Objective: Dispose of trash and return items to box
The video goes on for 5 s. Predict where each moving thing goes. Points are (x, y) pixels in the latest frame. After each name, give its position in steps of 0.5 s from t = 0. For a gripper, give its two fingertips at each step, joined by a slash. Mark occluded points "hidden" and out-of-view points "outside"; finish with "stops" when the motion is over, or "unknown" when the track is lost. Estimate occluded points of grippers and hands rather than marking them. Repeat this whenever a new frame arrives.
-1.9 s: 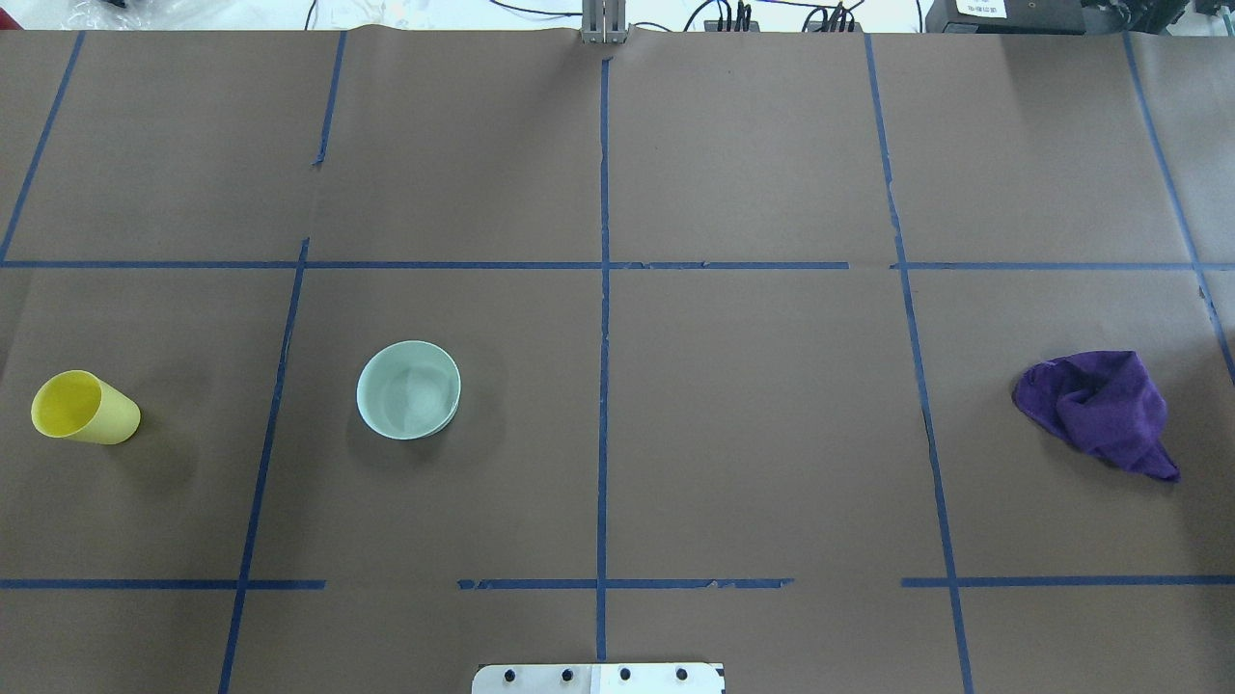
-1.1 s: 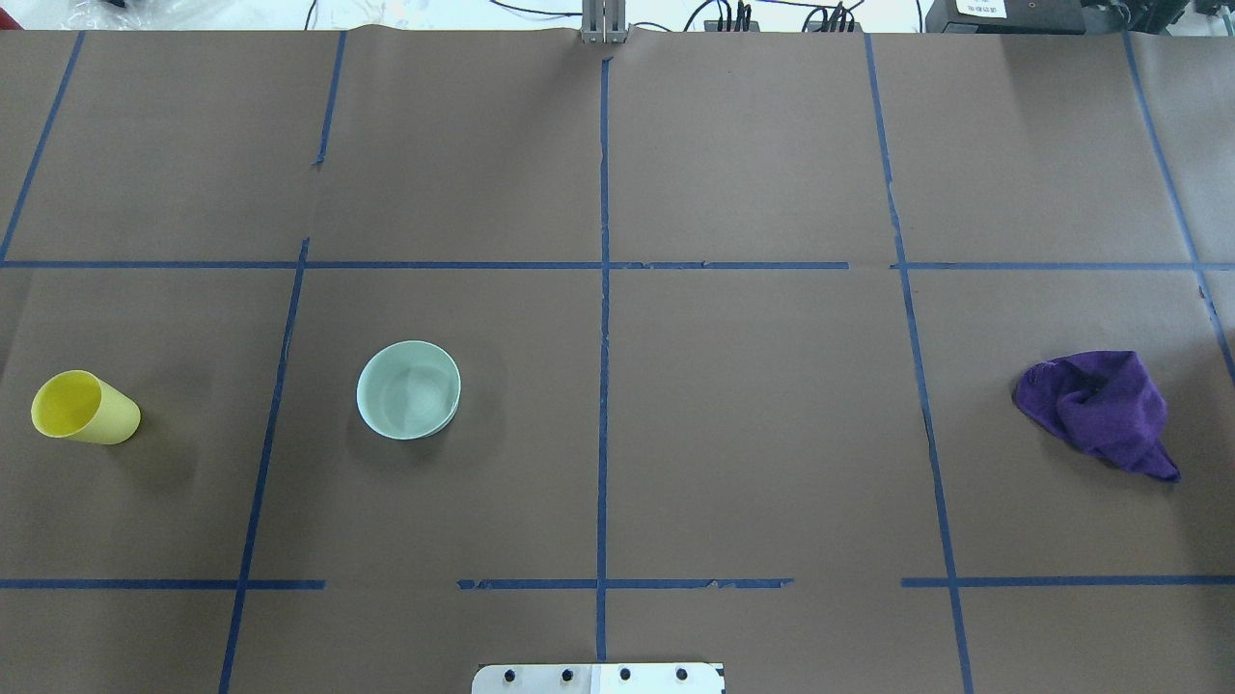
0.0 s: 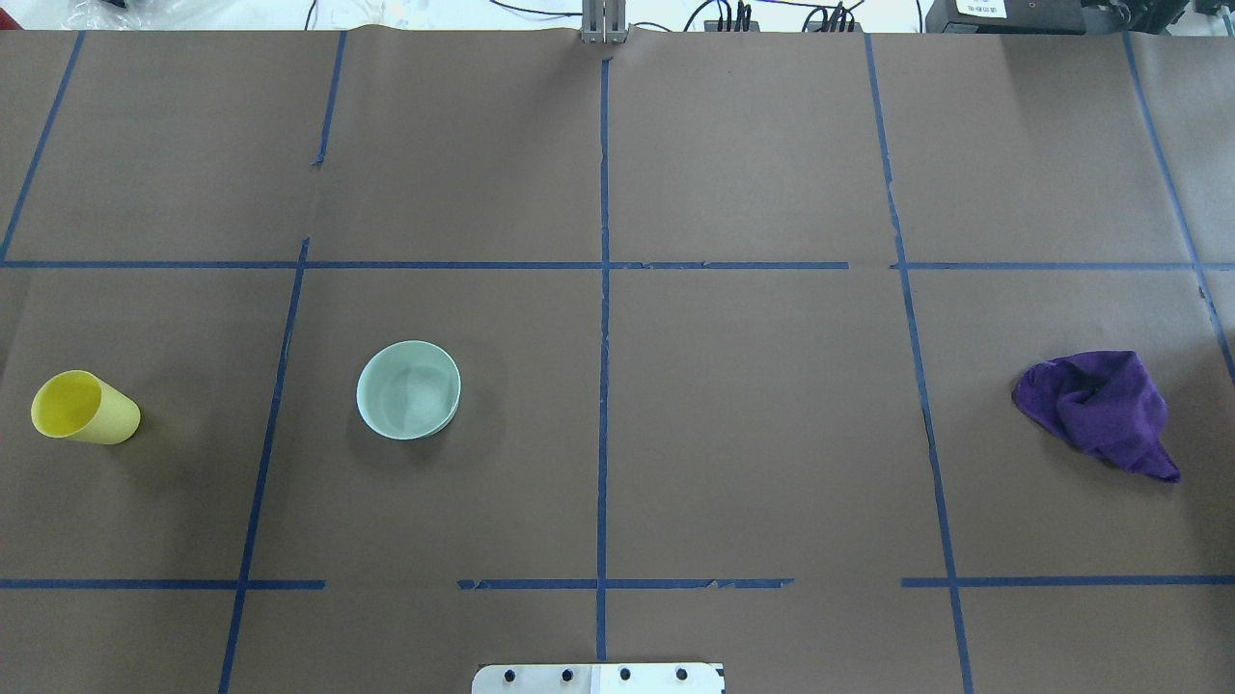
left gripper: outside outside outside (35, 357)/(16, 363) (51, 389)/(31, 395) (54, 405)/(37, 411) (56, 401)/(44, 403) outside outside outside outside

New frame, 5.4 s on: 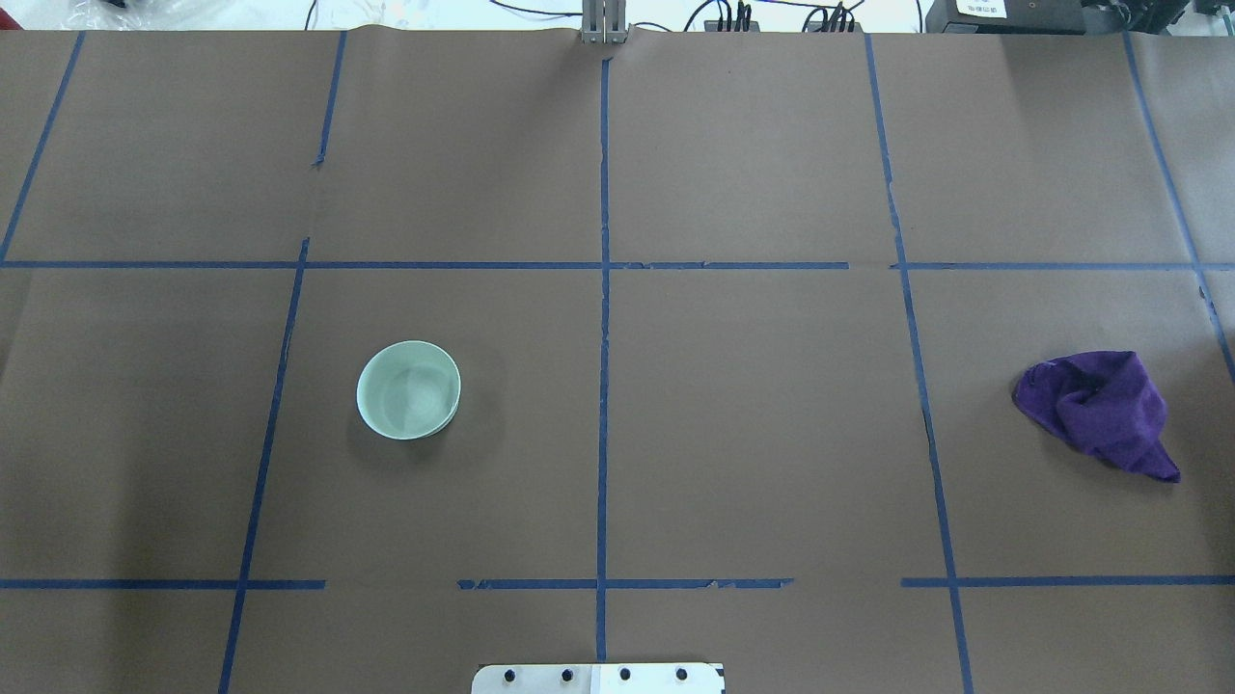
purple cloth: (1100, 409) (1100, 410) (1100, 412) (1100, 414) (1132, 398) hidden hidden hidden hidden hidden hidden
left gripper: outside outside outside outside outside outside outside outside outside (35, 181)/(15, 177) (254, 265)/(240, 260)

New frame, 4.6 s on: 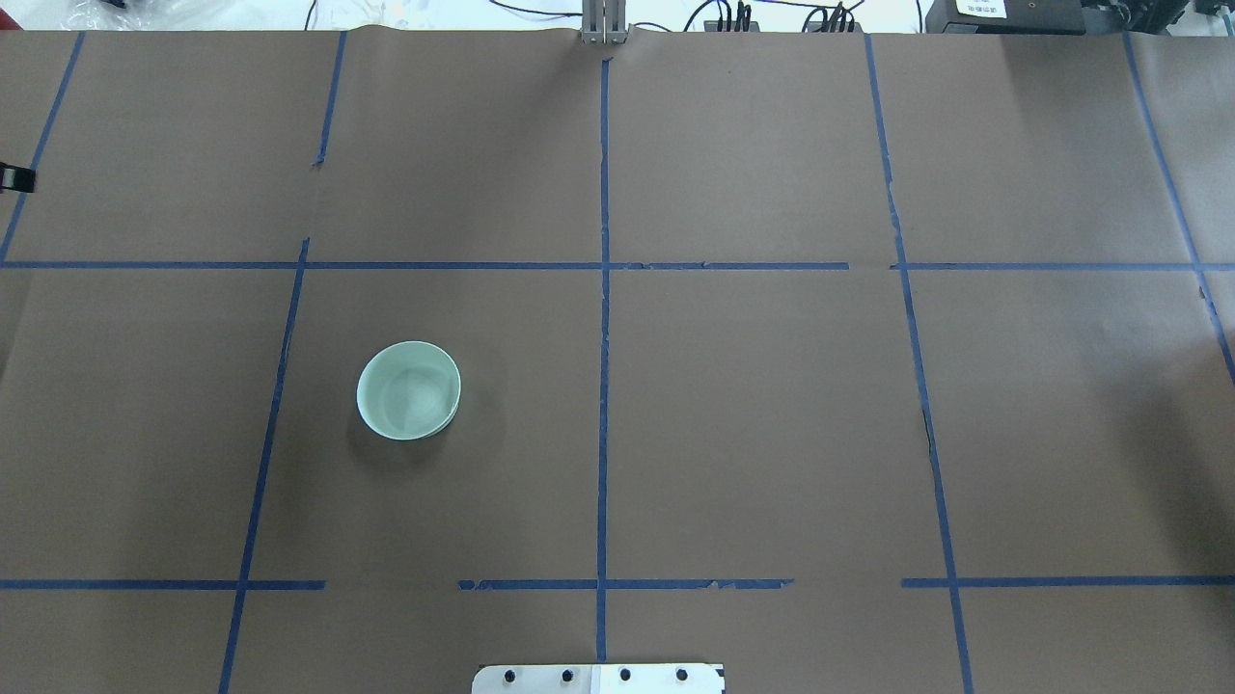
pale green bowl: (409, 389) (409, 389) (409, 389) (409, 389) (409, 389) (409, 389) (409, 388) (403, 373) (227, 268) hidden hidden
left gripper: (35, 181)/(15, 177) (301, 283)/(289, 278) (380, 336)/(366, 334) (424, 375)/(409, 377) (418, 371)/(402, 373) (394, 380)/(377, 382) (393, 385)/(382, 387) (381, 367)/(371, 369) (188, 255)/(177, 255) outside outside

